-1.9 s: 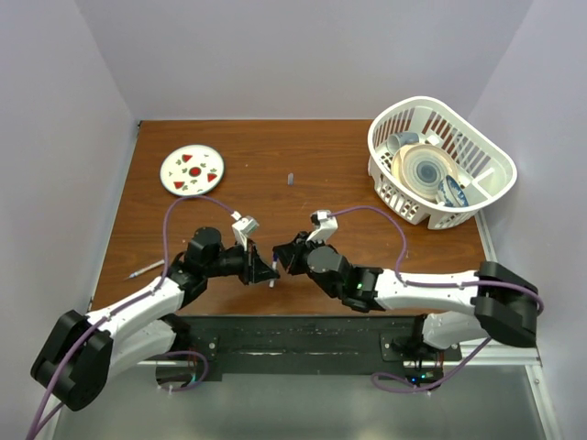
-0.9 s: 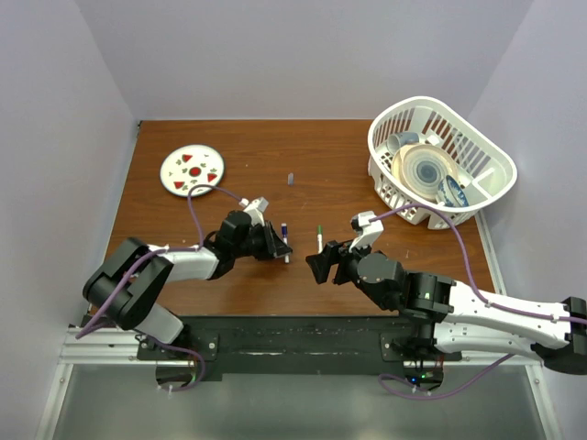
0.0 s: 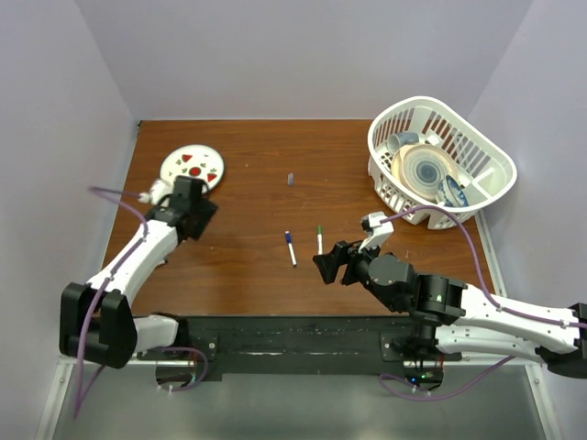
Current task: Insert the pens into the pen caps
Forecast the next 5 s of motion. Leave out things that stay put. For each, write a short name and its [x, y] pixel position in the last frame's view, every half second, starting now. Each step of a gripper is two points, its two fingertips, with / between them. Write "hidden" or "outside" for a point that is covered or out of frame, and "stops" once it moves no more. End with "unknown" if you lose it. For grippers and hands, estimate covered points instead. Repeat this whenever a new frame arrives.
white and pale blue pen: [145, 269] [145, 269] [145, 269] [145, 270] [155, 268] [215, 245] [254, 237] [269, 239] [277, 243] [314, 239] [340, 240]
robot's left gripper: [203, 227]/[213, 211] [141, 260]/[142, 241] [130, 276]/[128, 260] [135, 279]/[134, 270] [135, 273]/[135, 273] [199, 229]/[199, 229] [257, 220]/[257, 220] [266, 225]/[266, 225] [274, 224]/[274, 224] [263, 177]/[284, 179] [274, 158]/[296, 161]
robot's right gripper: [315, 257]/[339, 249] [312, 259]/[336, 251] [306, 264]/[330, 255] [304, 263]/[327, 254] [302, 266]/[324, 256] [291, 260]/[313, 249] [266, 266]/[279, 252] [263, 258]/[270, 248] [263, 254]/[263, 253] [294, 246]/[295, 245] [326, 249]/[327, 248]

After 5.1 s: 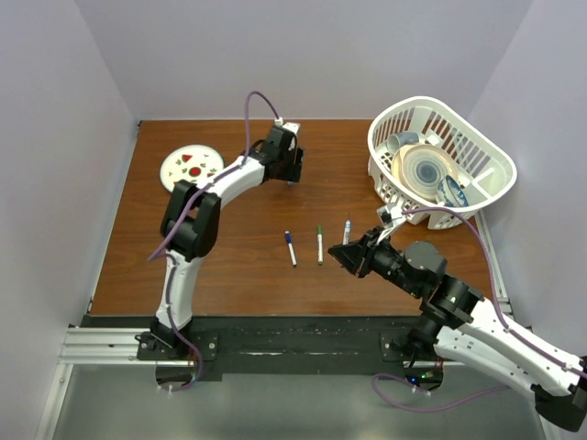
white and pale blue pen: [346, 241] [348, 241] [349, 241] [340, 244] [318, 253] [304, 253] [303, 253] [304, 252] [303, 255] stops
translucent gray-blue pen cap: [291, 179] [291, 179] [289, 179] [278, 203] [291, 208] [303, 211] [303, 213] [305, 220] [304, 220] [301, 215] [300, 214]
robot's left gripper: [279, 172]/[297, 175] [280, 171]/[294, 174] [286, 174]/[289, 175] [277, 204]/[280, 204] [291, 198]/[293, 198] [302, 204]/[303, 205] [303, 206]/[304, 206] [307, 215]/[307, 215] [305, 216]/[305, 216] [301, 207]/[301, 208] [300, 206]/[300, 207]
robot's right gripper: [330, 249]/[332, 248] [333, 248]/[335, 247] [333, 248]/[335, 247] [326, 253]/[327, 252] [304, 263]/[305, 262] [290, 264]/[291, 263] [290, 263]/[291, 262] [291, 262]/[292, 261] [290, 264]/[291, 263] [287, 269]/[288, 268] [287, 270]/[288, 268]

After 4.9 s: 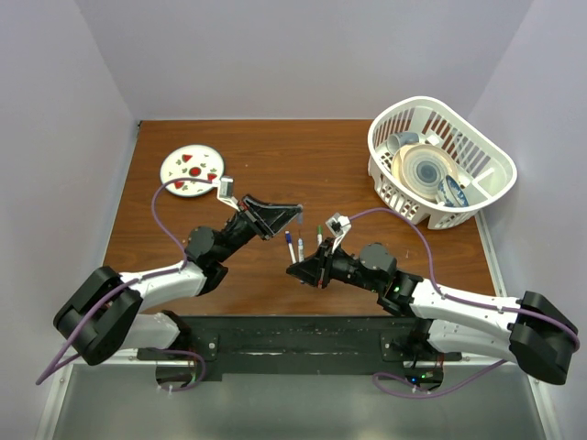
robot's left gripper: [300, 206]/[300, 207] [300, 207]/[300, 207] [300, 210]/[301, 210] [303, 213]/[304, 214] [301, 213]/[302, 213] [301, 212]/[302, 213] [301, 212]/[302, 213] [300, 225]/[300, 226] [295, 224]/[296, 228] [303, 202]/[311, 222] [318, 209]/[326, 222]

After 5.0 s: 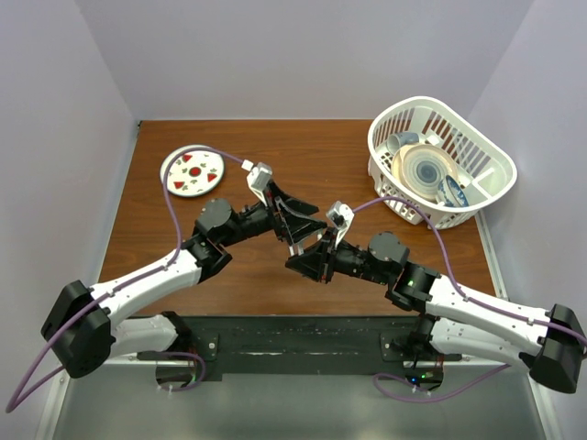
white and pale blue pen: [299, 249] [299, 249] [297, 250] [293, 251] [294, 249] [295, 239] hidden [295, 221] [296, 224] stops
translucent gray-blue pen cap: [296, 225] hidden hidden hidden hidden hidden hidden [290, 196] [291, 200] hidden [292, 204]
robot's left gripper: [318, 209]/[326, 222] [322, 211]/[326, 219] [323, 222]/[324, 224] [311, 218]/[312, 220] [306, 220]/[307, 221] [308, 213]/[309, 215] [309, 195]/[312, 198] [308, 188]/[319, 201] [307, 193]/[318, 204] [300, 186]/[309, 194] [305, 190]/[306, 192]
robot's right gripper: [286, 263]/[287, 261] [286, 264]/[287, 262] [287, 266]/[288, 264] [284, 261]/[286, 259] [289, 261]/[290, 259] [289, 252]/[291, 249] [280, 233]/[282, 231] [285, 229]/[286, 226] [284, 235]/[286, 233] stops

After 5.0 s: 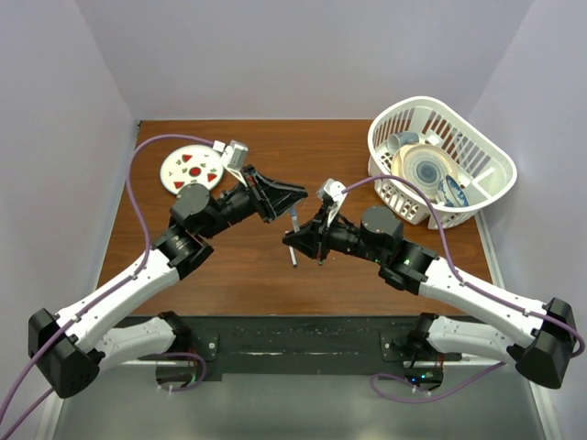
white and pale blue pen: [296, 228] [293, 226] [296, 226] [299, 225] [302, 219] [305, 208] [307, 198] [316, 188] [316, 193] [316, 203] [316, 209]
translucent gray-blue pen cap: [292, 204] [283, 204] hidden hidden hidden hidden [304, 172] [317, 162] [321, 166] [321, 175] [324, 182]
robot's left gripper: [305, 191]/[307, 192] [297, 194]/[298, 195] [295, 193]/[296, 194] [306, 198]/[307, 199] [302, 195]/[303, 196] [291, 191]/[292, 192] [305, 194]/[311, 200] [300, 209]/[308, 221] [306, 220]/[314, 231] [315, 215]/[320, 224] [319, 224]/[320, 225]
robot's right gripper: [284, 237]/[286, 235] [285, 235]/[286, 233] [290, 233]/[291, 231] [294, 237]/[296, 235] [295, 226]/[297, 224] [281, 215]/[282, 213] [294, 206]/[295, 204] [303, 191]/[305, 189] [301, 195]/[302, 194] [299, 207]/[300, 206] [299, 216]/[303, 209]

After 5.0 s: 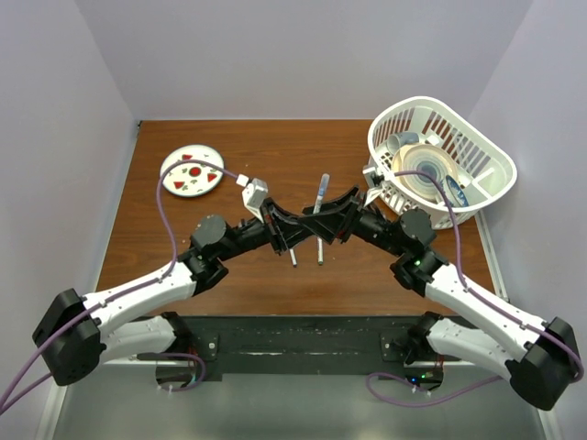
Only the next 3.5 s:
white and pale blue pen: [316, 209] [276, 227] [268, 247] [266, 256] [269, 259] stops
translucent gray-blue pen cap: [325, 182] [279, 201] [270, 223] [266, 235] [266, 240] stops
robot's left gripper: [319, 225]/[319, 226] [282, 240]/[283, 240] [262, 268]/[263, 268] [265, 266]/[268, 266] [259, 268]/[271, 267] [250, 222]/[275, 229] [247, 222]/[268, 237] [248, 222]/[268, 239]
robot's right gripper: [299, 217]/[303, 209] [323, 248]/[336, 230] [332, 261]/[348, 244] [338, 262]/[355, 243] [338, 261]/[355, 243] [342, 256]/[363, 242] [351, 241]/[379, 237] [353, 240]/[381, 237]

